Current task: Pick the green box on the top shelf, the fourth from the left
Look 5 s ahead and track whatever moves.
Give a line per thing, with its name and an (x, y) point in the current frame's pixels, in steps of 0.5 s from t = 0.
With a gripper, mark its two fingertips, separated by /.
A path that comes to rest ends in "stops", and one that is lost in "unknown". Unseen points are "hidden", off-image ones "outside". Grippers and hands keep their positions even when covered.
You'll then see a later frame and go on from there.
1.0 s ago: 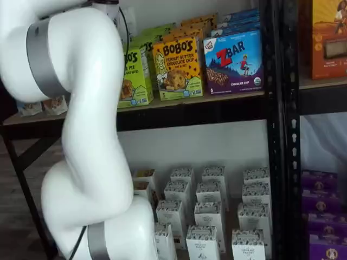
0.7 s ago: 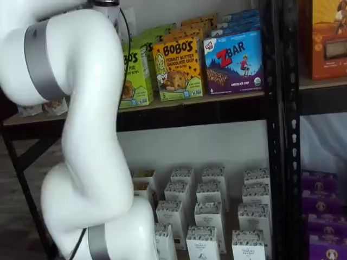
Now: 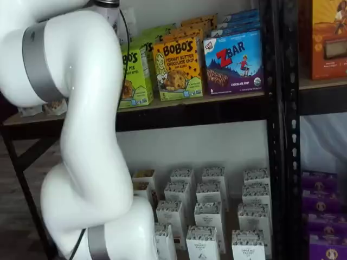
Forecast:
robot gripper: (93, 67)/(117, 65) (92, 65)/(116, 63) (92, 58)/(116, 56) (95, 51)/(119, 49) (98, 47)/(122, 45) (101, 47)/(124, 45) (103, 49)/(126, 46) (105, 53)/(127, 51) (105, 60)/(127, 57) stops

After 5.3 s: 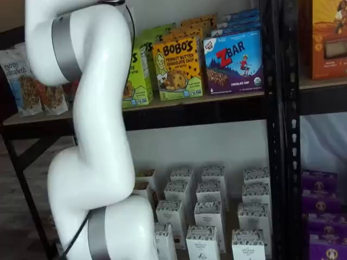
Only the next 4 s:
green Bobo's oat bites box: (130, 77) (130, 77) (130, 77) (129, 77) (129, 77) (129, 77) (128, 77) (124, 77) (121, 76)
robot gripper: (108, 62)/(126, 60) (110, 62)/(125, 60) (111, 62)/(124, 60) (111, 61)/(123, 59) (111, 61)/(123, 59) (111, 61)/(122, 59) (110, 61)/(121, 59) (107, 60)/(118, 57) (104, 58)/(115, 56)

